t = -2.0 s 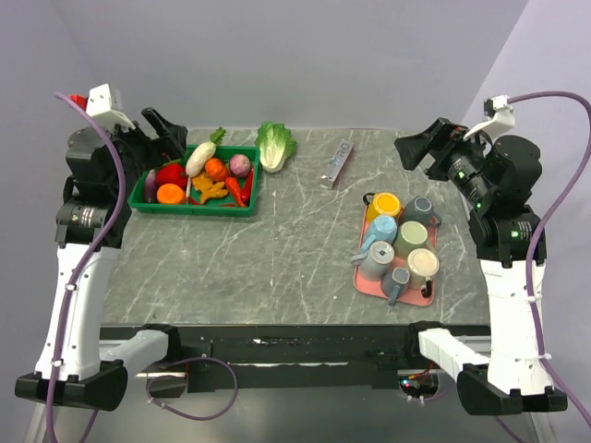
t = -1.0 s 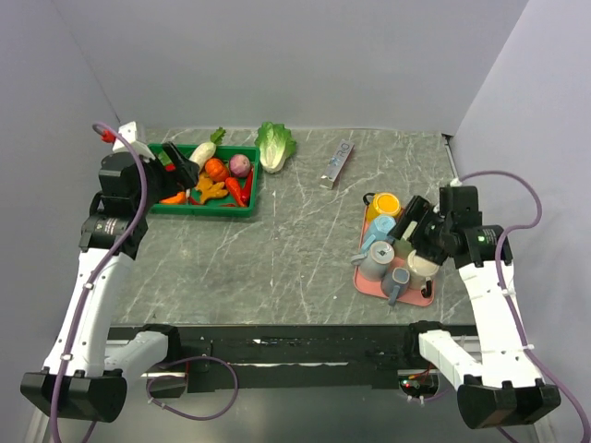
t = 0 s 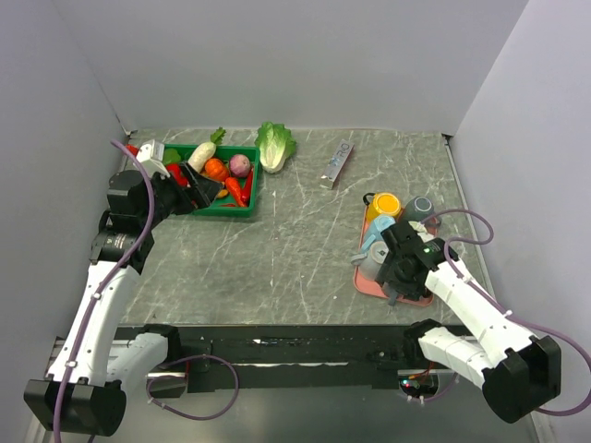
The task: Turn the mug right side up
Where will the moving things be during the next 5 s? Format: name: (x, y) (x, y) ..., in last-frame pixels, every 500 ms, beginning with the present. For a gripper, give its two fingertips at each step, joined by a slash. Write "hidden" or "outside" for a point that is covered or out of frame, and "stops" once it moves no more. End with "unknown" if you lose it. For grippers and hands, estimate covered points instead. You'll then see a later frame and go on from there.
dark gray patterned mug: (395, 282) (395, 282) (394, 282) (392, 273) (378, 238) (344, 195) (312, 162) (301, 159) (299, 158) (296, 157) (276, 161)
robot's left gripper: (195, 189)/(221, 184) (193, 187)/(219, 181) (191, 185)/(217, 179) (195, 186)/(219, 179) (223, 196)/(237, 185) (271, 206)/(279, 199) (295, 196)/(299, 191) (298, 186)/(300, 184) (296, 179)/(297, 177) (299, 180)/(299, 178) (271, 178)/(274, 177)
robot's right gripper: (383, 285)/(405, 295) (389, 286)/(397, 290) (391, 292)/(392, 292) (390, 281)/(393, 283) (377, 254)/(380, 256) (336, 206)/(338, 207) (307, 179)/(308, 179) (298, 177)/(298, 178) (297, 178)/(297, 178) (298, 178)/(298, 179) (300, 197)/(316, 209)

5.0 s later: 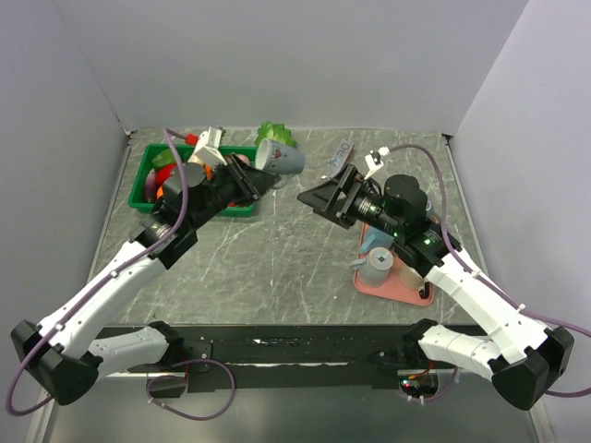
dark gray patterned mug: (280, 159) (206, 205) hidden hidden hidden hidden (144, 237) (144, 237) (144, 237) hidden hidden
robot's left gripper: (276, 177)/(278, 176) (202, 221)/(206, 220) (164, 241)/(168, 239) (157, 249)/(160, 247) (148, 247)/(152, 245) (144, 249)/(162, 237) (136, 242)/(163, 221) (180, 206)/(206, 194) (240, 213)/(263, 215) (227, 212)/(252, 214) (221, 213)/(247, 216)
robot's right gripper: (299, 195)/(314, 207) (320, 217)/(342, 232) (324, 219)/(346, 235) (333, 217)/(355, 233) (340, 216)/(360, 234) (342, 215)/(363, 233) (361, 227)/(387, 244) (372, 242)/(398, 264) (363, 241)/(385, 267) (354, 251)/(365, 270) (351, 250)/(358, 267)

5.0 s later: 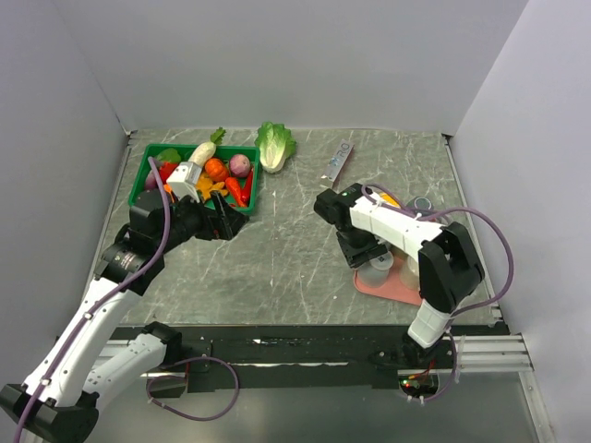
light gray footed mug: (375, 267) (375, 267) (376, 267) (379, 266) (382, 266) (383, 262) (374, 239) (347, 198) (315, 169) (311, 164) (313, 163)
robot's left gripper: (221, 213)/(247, 216) (220, 214)/(247, 216) (220, 215)/(247, 218) (220, 215)/(247, 218) (220, 220)/(246, 222) (221, 220)/(247, 223) (238, 214)/(259, 217) (259, 207)/(274, 210) (296, 205)/(302, 210) (303, 194)/(306, 196) (305, 191)/(306, 191)
robot's right gripper: (351, 250)/(358, 267) (353, 252)/(360, 268) (359, 257)/(365, 272) (364, 263)/(367, 270) (368, 270)/(371, 275) (372, 268)/(373, 272) (375, 256)/(378, 260) (337, 211)/(339, 213) (308, 187)/(310, 187) stops

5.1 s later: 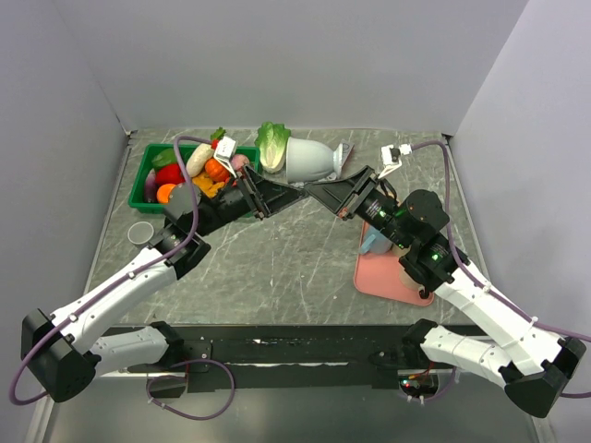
light gray footed mug: (313, 162) (313, 164) (312, 170) (299, 176) (248, 199) (206, 217) (191, 225) (183, 229) (183, 229) hidden (186, 230)
robot's left gripper: (305, 191)/(306, 191) (304, 192)/(305, 192) (301, 195)/(303, 195) (291, 198)/(294, 198) (248, 213)/(252, 212) (204, 239)/(208, 237) (189, 242)/(193, 240) (177, 235)/(181, 234) (180, 233)/(184, 231) (182, 234)/(186, 231) (186, 238)/(192, 234)
robot's right gripper: (305, 185)/(306, 186) (305, 187)/(306, 188) (305, 190)/(307, 192) (307, 189)/(314, 195) (313, 198)/(325, 207) (325, 202)/(338, 213) (327, 209)/(338, 219) (323, 210)/(335, 220) (324, 208)/(335, 219) stops

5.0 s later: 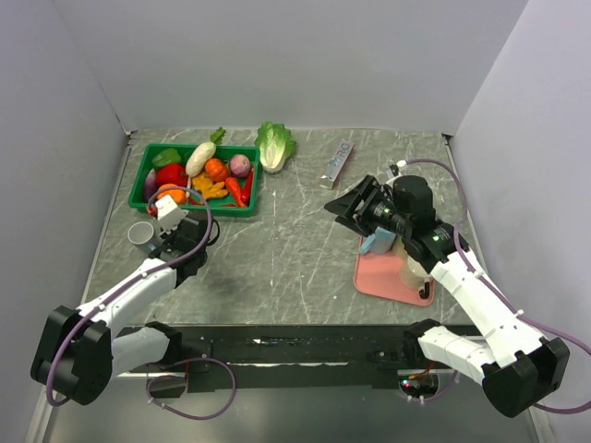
light blue faceted mug: (380, 237) (380, 237) (380, 237) (380, 237) (380, 237) (380, 237) (380, 238) (378, 233) (364, 206) (340, 163) (323, 152)
robot's left gripper: (185, 237)/(191, 233) (182, 250)/(201, 237) (174, 242)/(200, 223) (176, 224)/(207, 211) (195, 203)/(225, 195) (202, 204)/(232, 198) (203, 205)/(233, 199) (206, 205)/(236, 199) (226, 201)/(250, 197) (272, 192)/(280, 195) (304, 191)/(303, 193)
robot's right gripper: (326, 205)/(337, 217) (327, 205)/(338, 217) (336, 206)/(358, 225) (365, 226)/(386, 241) (361, 236)/(380, 248) (366, 239)/(378, 248) (371, 244)/(373, 246) (369, 245)/(372, 247) (359, 224)/(362, 227) (334, 182)/(336, 183) (319, 172)/(319, 173)

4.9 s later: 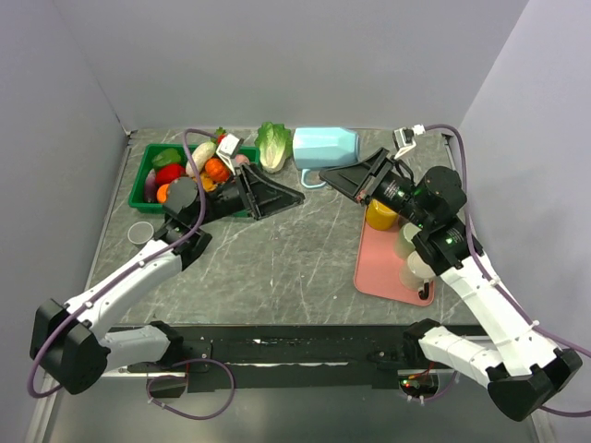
light blue faceted mug: (325, 151) (317, 153) (319, 153) (313, 161) (276, 174) (244, 198) (229, 222) hidden (222, 227) hidden hidden
robot's left gripper: (302, 194)/(302, 198) (309, 180)/(306, 181) (313, 183)/(313, 182) (309, 188)/(309, 188) (270, 199)/(273, 199) (240, 221)/(243, 221) (226, 240)/(229, 240) (215, 242)/(219, 242) (217, 244)/(221, 244) (212, 240)/(231, 237) (209, 225)/(234, 220)
robot's right gripper: (321, 172)/(321, 173) (313, 176)/(314, 177) (313, 177)/(314, 178) (311, 183)/(317, 187) (313, 203)/(330, 213) (317, 217)/(340, 231) (318, 219)/(341, 234) (320, 219)/(343, 235) (318, 222)/(340, 237) (317, 223)/(340, 239) (321, 225)/(344, 241)

